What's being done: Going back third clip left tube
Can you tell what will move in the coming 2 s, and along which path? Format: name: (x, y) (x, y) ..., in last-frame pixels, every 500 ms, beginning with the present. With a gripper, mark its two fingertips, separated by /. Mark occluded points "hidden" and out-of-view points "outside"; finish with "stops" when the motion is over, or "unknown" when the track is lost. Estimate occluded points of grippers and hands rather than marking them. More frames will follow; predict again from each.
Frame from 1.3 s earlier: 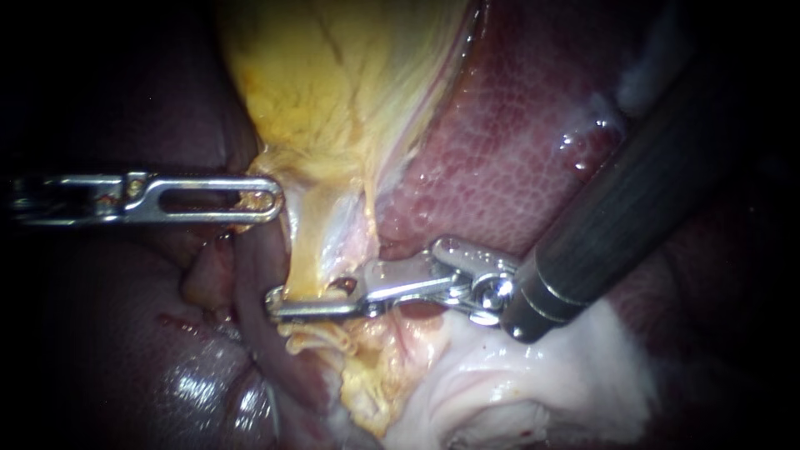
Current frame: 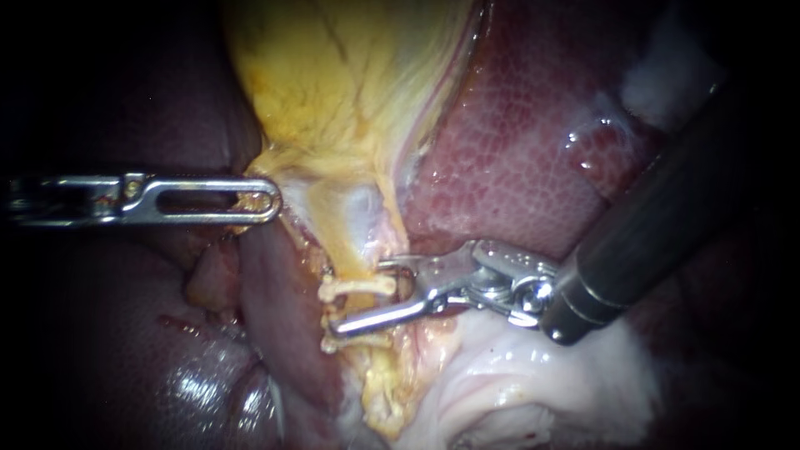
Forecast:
white surgical clip: (358, 288) (357, 283) (356, 288) (361, 290) (373, 294)
left gripper: (280, 200)/(275, 204) (279, 200)/(275, 204) (280, 202)/(275, 206) (291, 208)/(285, 211) (322, 217)/(315, 221)
right gripper: (379, 262)/(332, 329) (385, 254)/(365, 314) (417, 239)/(427, 308) (456, 221)/(469, 296) (472, 222)/(487, 296)

